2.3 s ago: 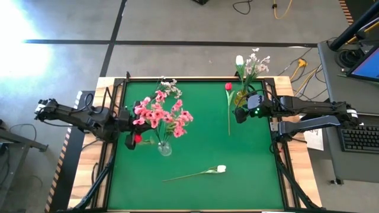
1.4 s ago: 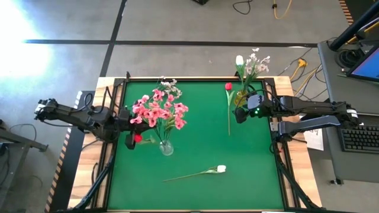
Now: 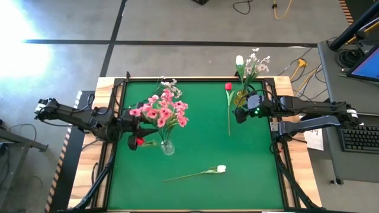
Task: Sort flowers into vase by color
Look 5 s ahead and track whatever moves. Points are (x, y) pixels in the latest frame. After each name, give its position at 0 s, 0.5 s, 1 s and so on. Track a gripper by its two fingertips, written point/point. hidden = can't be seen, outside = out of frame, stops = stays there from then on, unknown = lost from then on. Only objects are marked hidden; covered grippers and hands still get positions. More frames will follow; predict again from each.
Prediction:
pink flower bunch: (162, 115) (165, 116) (162, 118) (160, 119) (163, 122) stops
clear glass vase: (168, 147) (168, 147) (167, 149) (164, 150) (162, 151) stops
robot's left gripper: (160, 124)/(159, 131) (158, 123)/(157, 132) (153, 122)/(152, 131) (153, 119)/(151, 132) (152, 116)/(149, 130) (155, 114)/(154, 128) (158, 115)/(159, 128) stops
robot's right gripper: (233, 112)/(243, 107) (233, 112)/(243, 107) (233, 112)/(243, 107) (233, 112)/(243, 107) (233, 112)/(243, 107) (233, 112)/(243, 107) (233, 111)/(243, 105) (220, 130)/(224, 117) (203, 157)/(207, 140) (181, 169)/(187, 152) (159, 176)/(164, 158)

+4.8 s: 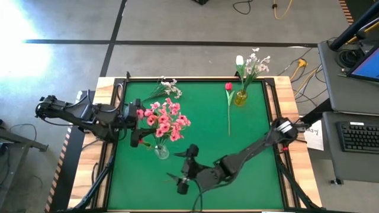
pink flower bunch: (164, 123) (164, 123) (160, 120) stops
robot's left gripper: (159, 116)/(159, 130) (159, 116)/(159, 130) (159, 117)/(159, 130) (159, 117)/(159, 130) (158, 116)/(159, 130) (157, 115)/(157, 129) (155, 115)/(156, 128) (153, 114)/(153, 128) (151, 116)/(149, 130) (147, 117)/(144, 131) (146, 118)/(142, 133)
robot's right gripper: (168, 173)/(173, 156) (146, 167)/(153, 150) (141, 153)/(147, 141) (141, 146)/(143, 139) (142, 143)/(143, 143) (143, 144)/(143, 144) (143, 145)/(144, 142) (142, 150)/(146, 141) (143, 153)/(148, 142) (144, 155)/(149, 142) (150, 156)/(155, 142)

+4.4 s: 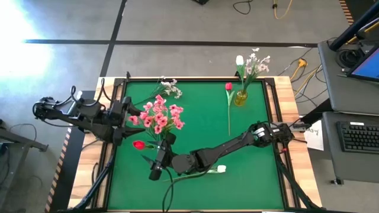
robot's left gripper: (148, 116)/(145, 130) (146, 117)/(143, 132) (145, 116)/(143, 130) (142, 117)/(141, 132) (143, 122)/(144, 139) (143, 121)/(144, 139) (138, 162)/(135, 181) (157, 174)/(158, 190) (168, 191)/(170, 205) (180, 188)/(183, 200) (188, 181)/(192, 193)
robot's right gripper: (143, 155)/(148, 142) (148, 155)/(152, 142) (166, 158)/(168, 144) (186, 157)/(186, 144) (200, 154)/(201, 142) (211, 136)/(216, 127) (211, 140)/(216, 131) (215, 139)/(218, 129) (220, 133)/(224, 122) (223, 138)/(225, 127) (222, 142)/(223, 129)

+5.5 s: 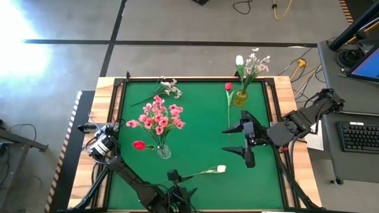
white tulip: (201, 173) (201, 173) (201, 173) (201, 174) (201, 174) (194, 174) (197, 166) (199, 161) (200, 158) (199, 158) (203, 153)
robot's left gripper: (194, 177)/(198, 187) (197, 173)/(200, 182) (196, 170)/(200, 178) (198, 175)/(198, 175) (197, 177)/(197, 177) (189, 178)/(189, 178) (188, 172)/(188, 172) (192, 166)/(192, 166) (192, 165)/(192, 165) (192, 163)/(192, 163) (191, 168)/(195, 174)
robot's right gripper: (223, 148)/(223, 133) (224, 149)/(224, 134) (224, 149)/(224, 135) (224, 149)/(224, 134) (224, 147)/(224, 132) (228, 143)/(229, 129) (215, 161)/(213, 147) (201, 171)/(200, 156) (195, 167)/(194, 157) (193, 161)/(193, 160) (192, 157)/(193, 157)

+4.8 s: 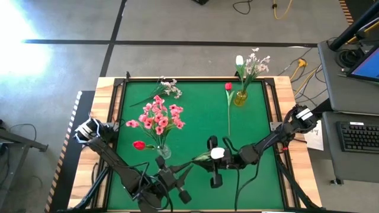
white tulip: (198, 160) (209, 142) (226, 117) (240, 100) (247, 86) (250, 79) (253, 71) (252, 69) (249, 71) (247, 75) (245, 79)
robot's left gripper: (192, 163)/(193, 165) (183, 171)/(188, 181) (167, 155)/(170, 165) (152, 142)/(156, 152) (142, 127)/(147, 137) stops
robot's right gripper: (192, 160)/(192, 160) (200, 144)/(200, 144) (219, 118)/(219, 117) (234, 99)/(234, 98) (245, 85)/(245, 85) (254, 77)/(254, 77) (253, 69)/(253, 69) (251, 70)/(252, 69) (249, 70)/(249, 70) (247, 73)/(248, 73) (245, 76)/(250, 74)

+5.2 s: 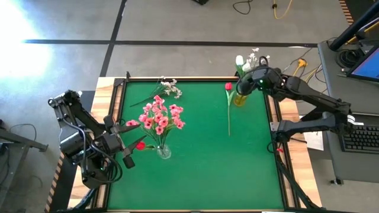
red tulip: (229, 105) (229, 105) (229, 105) (229, 105) (229, 105) (223, 109) (217, 114) (207, 106) (204, 101) (208, 105) (218, 125)
robot's left gripper: (141, 125)/(146, 135) (141, 125)/(146, 135) (141, 125)/(146, 135) (143, 129)/(148, 139) (144, 130)/(148, 140) (144, 130)/(148, 140) (144, 130)/(149, 140) (144, 130)/(149, 140) (144, 130)/(149, 140) (154, 142)/(157, 153) (169, 147)/(172, 159)
robot's right gripper: (248, 79)/(255, 75) (246, 89)/(256, 85) (242, 103)/(250, 100) (230, 112)/(238, 108) (226, 114)/(233, 111) (226, 115)/(229, 114) (225, 123)/(225, 123) (215, 120)/(215, 120) (210, 114)/(210, 114) (210, 118)/(210, 118) (216, 134)/(216, 134)

